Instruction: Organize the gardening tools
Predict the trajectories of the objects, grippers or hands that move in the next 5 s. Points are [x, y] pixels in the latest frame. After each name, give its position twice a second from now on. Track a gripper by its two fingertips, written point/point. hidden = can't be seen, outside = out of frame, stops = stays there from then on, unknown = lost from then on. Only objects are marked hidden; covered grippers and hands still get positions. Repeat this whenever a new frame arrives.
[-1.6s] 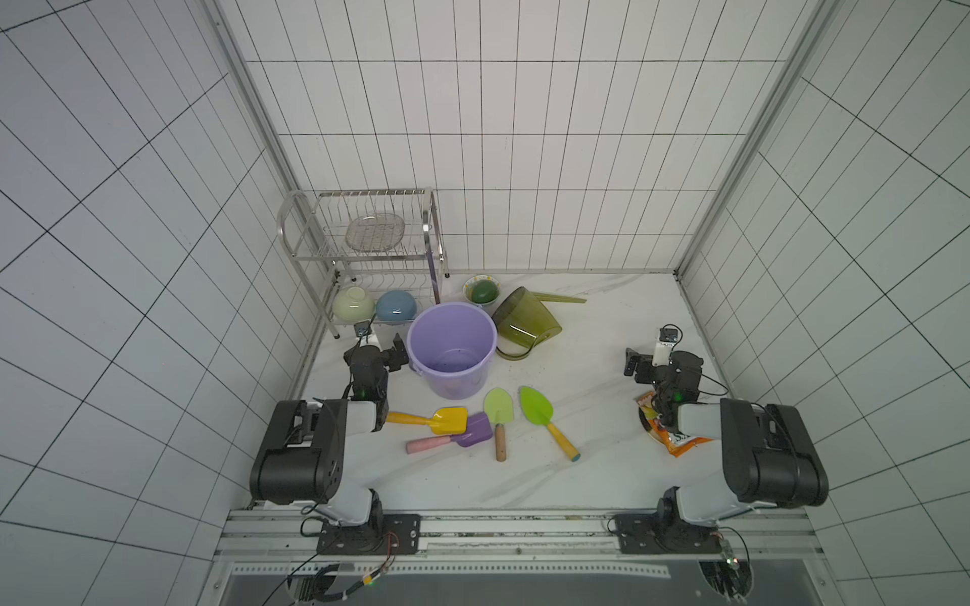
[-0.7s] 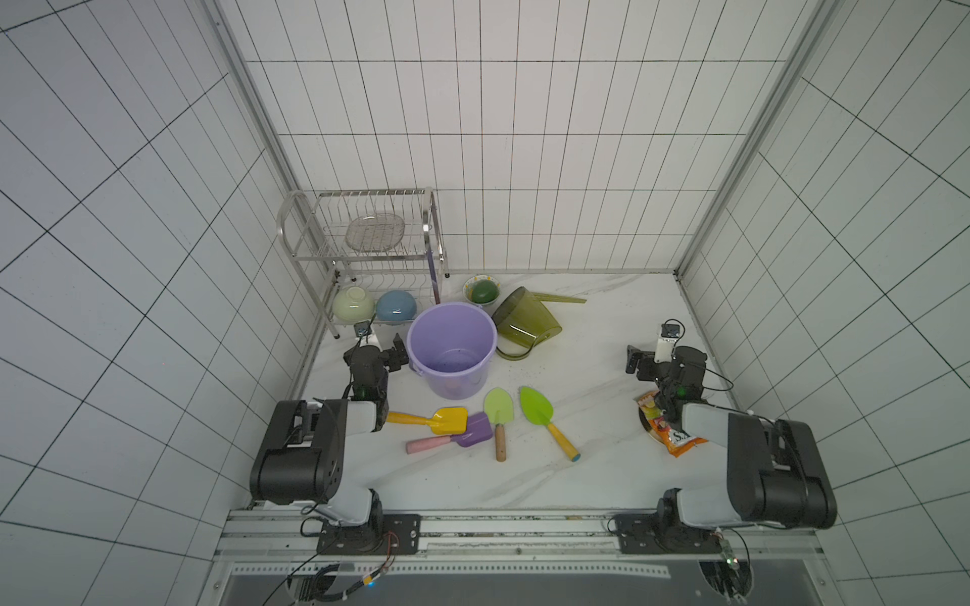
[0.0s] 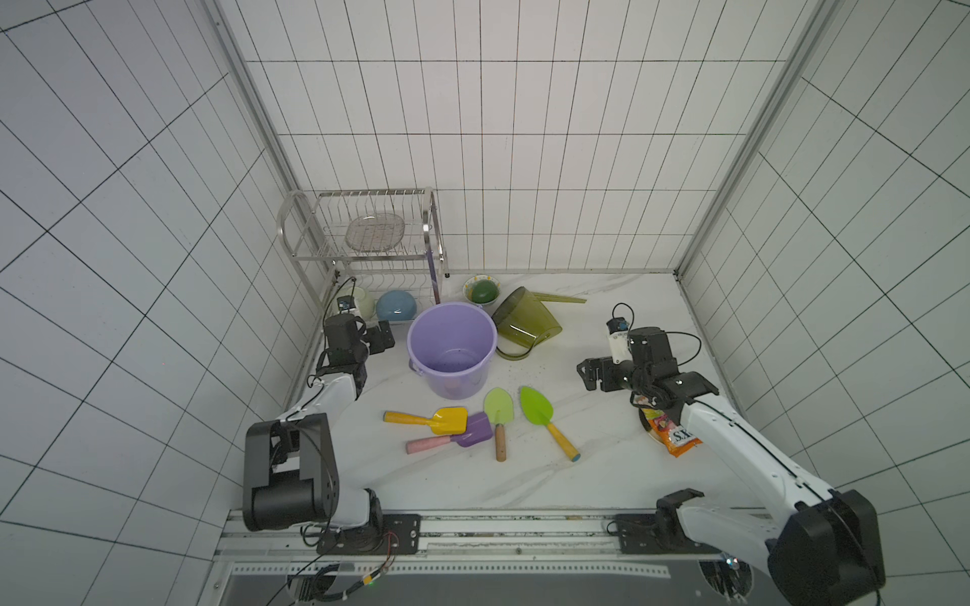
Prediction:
green trowel with yellow handle: [544, 417] [544, 417] [544, 417] [545, 416] [550, 414] [548, 391] [517, 384] [500, 388] [498, 389] [484, 365] [456, 327]
robot's left gripper: [351, 331]/[387, 323] [356, 334]/[393, 333] [366, 333]/[403, 336] [373, 339]/[410, 343] [379, 338]/[415, 343] [404, 333]/[437, 341] [449, 349]/[477, 361] [468, 362]/[483, 370] [479, 369]/[479, 369] [469, 358]/[470, 358] [423, 302]/[424, 303]
robot's right gripper: [577, 368]/[611, 364] [560, 420]/[595, 411] [553, 439]/[580, 430] [550, 445]/[567, 439] [554, 440]/[562, 437] [553, 418]/[562, 414] [525, 410]/[533, 403] [513, 412]/[520, 404] [512, 414]/[519, 406] [511, 410]/[534, 389] [527, 398]/[556, 381]

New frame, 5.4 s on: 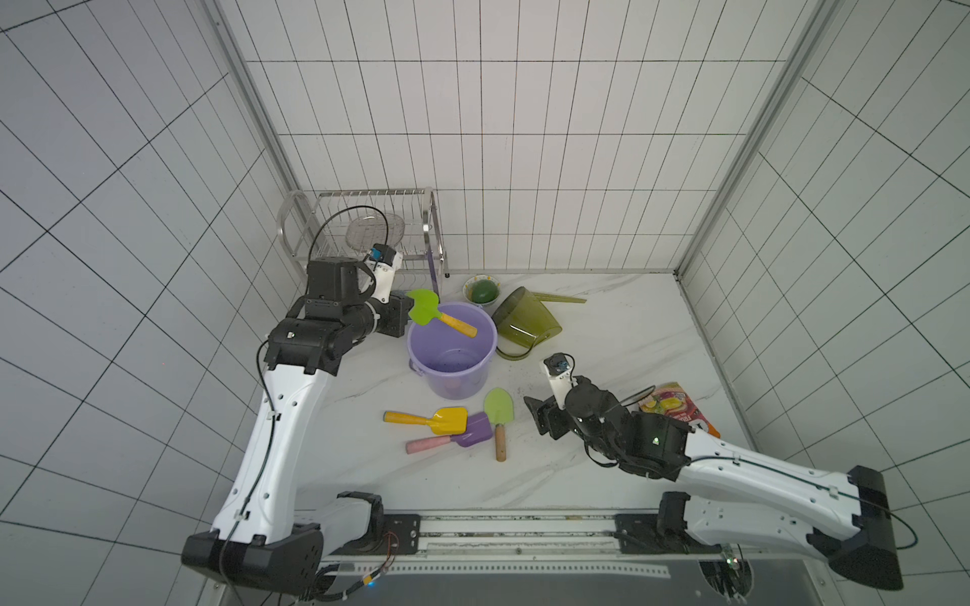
green trowel with yellow handle: [437, 312] [446, 342] [441, 353] [443, 354] [444, 355] [444, 355] [444, 355] [444, 355] [444, 355] hidden hidden
pale green trowel with wooden handle: [499, 418] [499, 418] [499, 418] [499, 418] [499, 418] [504, 415] [513, 406] [524, 390] [506, 390] [491, 392] [488, 388]
robot's left gripper: [411, 302]/[412, 303] [427, 330]/[428, 330] [427, 341]/[428, 342] [420, 339]/[430, 341] [411, 333]/[431, 338] [407, 329]/[430, 334] [405, 327]/[429, 332] [422, 331]/[444, 338] [451, 349]/[470, 358] [466, 363]/[477, 370] [474, 367]/[474, 367]
robot's right gripper: [526, 399]/[555, 382] [519, 406]/[546, 390] [501, 418]/[525, 408] [495, 428]/[515, 421] [492, 433]/[511, 429] [499, 435]/[513, 432] [512, 427]/[521, 425] [524, 408]/[533, 406] [510, 408]/[518, 402] [496, 411]/[503, 403] [496, 410]/[503, 402]

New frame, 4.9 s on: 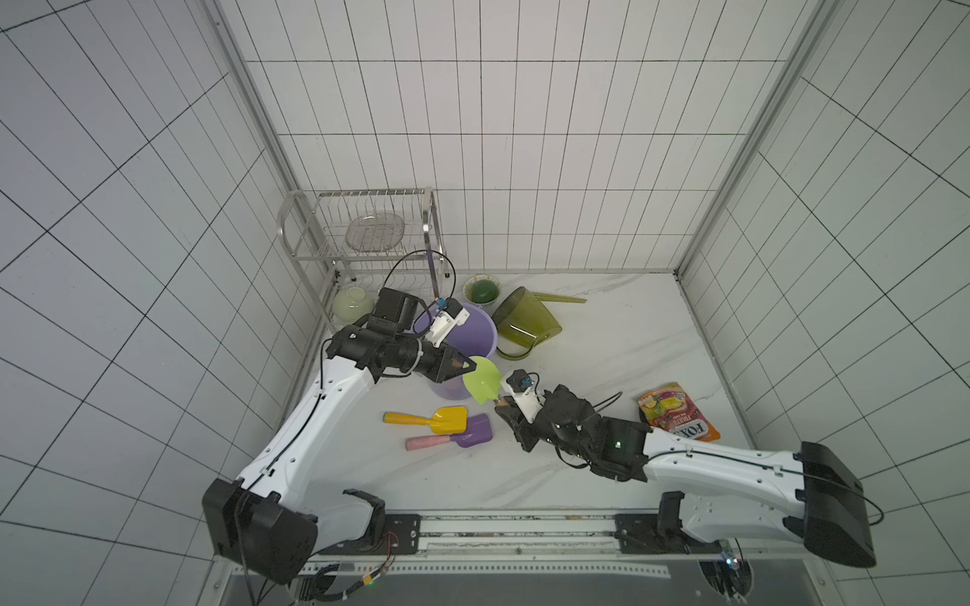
pale green trowel with wooden handle: [491, 392] [472, 357] [448, 321] [445, 333] [445, 346] [444, 352] stops
robot's left gripper: [473, 366]/[473, 367] [460, 343]/[461, 344] [424, 303]/[425, 303] [428, 316]/[430, 316] [437, 334]/[438, 334] [434, 340]/[442, 341] [424, 335]/[437, 337] [409, 329]/[428, 332] stops
robot's right gripper: [496, 410]/[503, 402] [495, 412]/[513, 394] [505, 401]/[529, 384] [508, 401]/[533, 387] [507, 408]/[532, 395] [501, 421]/[526, 409] [491, 431]/[512, 424] [482, 432]/[496, 431] [483, 431]/[490, 431] [485, 428]/[487, 428] [496, 420]/[497, 420]

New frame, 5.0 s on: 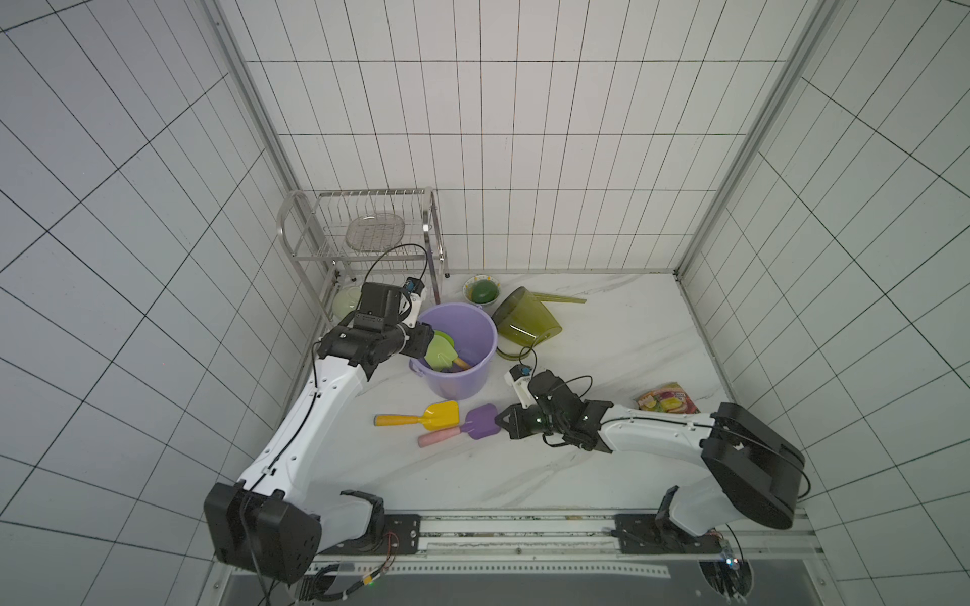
purple shovel with pink handle: [468, 426] [483, 424] [481, 425] [479, 432] [476, 431] [474, 429] [472, 413] [457, 368] [453, 339] [458, 338] [463, 357]
robot's left gripper: [413, 329]/[432, 335] [436, 345]/[452, 358] [468, 373]/[475, 388] [482, 389]/[486, 404] [486, 393]/[490, 402] [487, 397]/[488, 400] [483, 391]/[484, 392] [444, 335]/[445, 335] [434, 320]/[435, 320] [437, 319]/[437, 319] [433, 324]/[447, 326]
robot's right gripper: [496, 420]/[497, 420] [508, 416]/[509, 416] [508, 413]/[509, 412] [505, 417]/[506, 417] [502, 416]/[502, 416] [498, 412]/[499, 412] [500, 400]/[508, 396] [500, 380]/[517, 378] [461, 391]/[482, 385] [461, 389]/[469, 386] [470, 398]/[478, 393]

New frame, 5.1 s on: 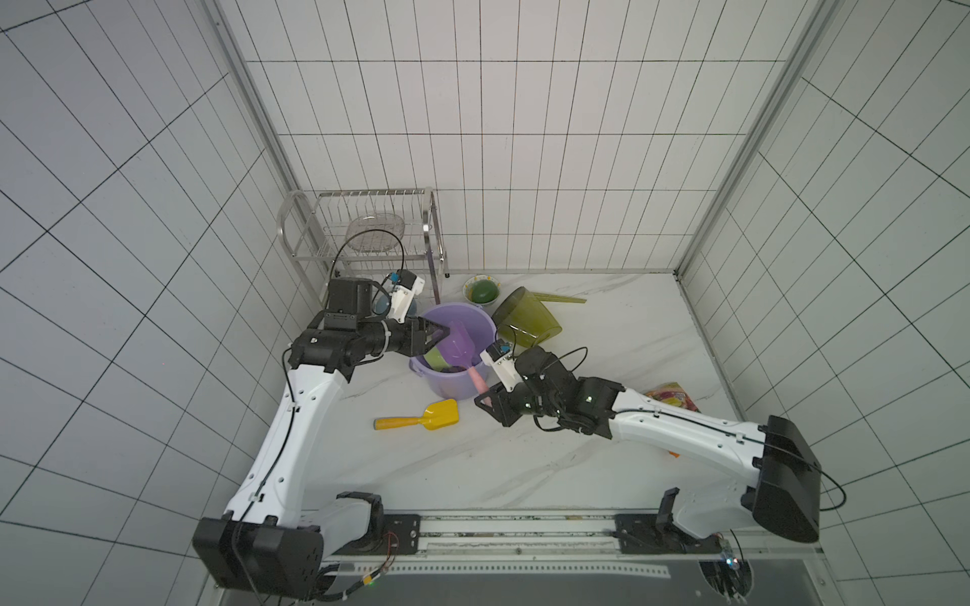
purple shovel with pink handle: [464, 361] [463, 372] [463, 381] [464, 384] [465, 385] [453, 353] [443, 315] [446, 334] [447, 344] [448, 356] [446, 359]
robot's left gripper: [435, 328]/[448, 331] [443, 351]/[453, 359] [437, 351]/[450, 361] [444, 360]/[452, 368] [450, 366]/[451, 367] [432, 337]/[433, 338] [419, 303]/[420, 303] [431, 326]/[432, 326] [434, 333]/[435, 334] [423, 334]/[434, 337] [407, 326]/[422, 330]
robot's right gripper: [476, 401]/[484, 396] [483, 417]/[488, 409] [488, 426]/[493, 418] [488, 425]/[492, 417] [491, 425]/[495, 416] [499, 404]/[516, 387] [506, 403]/[524, 389] [501, 411]/[521, 401] [483, 410]/[504, 407] [467, 413]/[484, 415] [451, 410]/[461, 413]

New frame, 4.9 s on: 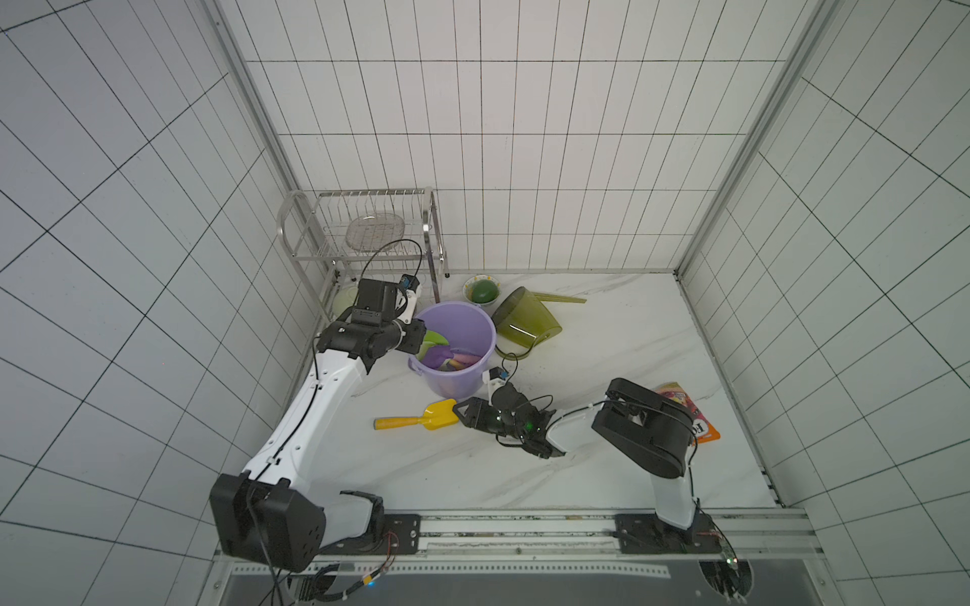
yellow shovel: [424, 417] [424, 417] [426, 418] [438, 419] [461, 425] [472, 432] [471, 438] [465, 433] [470, 432] [461, 383] [456, 353]
robot's left gripper: [410, 327]/[425, 331] [404, 325]/[421, 329] [400, 325]/[418, 328] [405, 327]/[424, 335] [430, 353]/[445, 368] [456, 380]/[466, 400] [469, 396]/[476, 413] [475, 406]/[477, 411] [476, 403]/[477, 404] [451, 354]/[452, 354] [441, 331]/[441, 331]
robot's right gripper: [453, 409]/[465, 413] [449, 411]/[454, 414] [452, 412]/[452, 412] [462, 413]/[463, 413] [487, 415]/[488, 415] [495, 412]/[495, 411] [492, 414]/[493, 414] [487, 408]/[488, 407] [488, 403]/[492, 400] [494, 383]/[511, 380] [465, 394]/[485, 390]

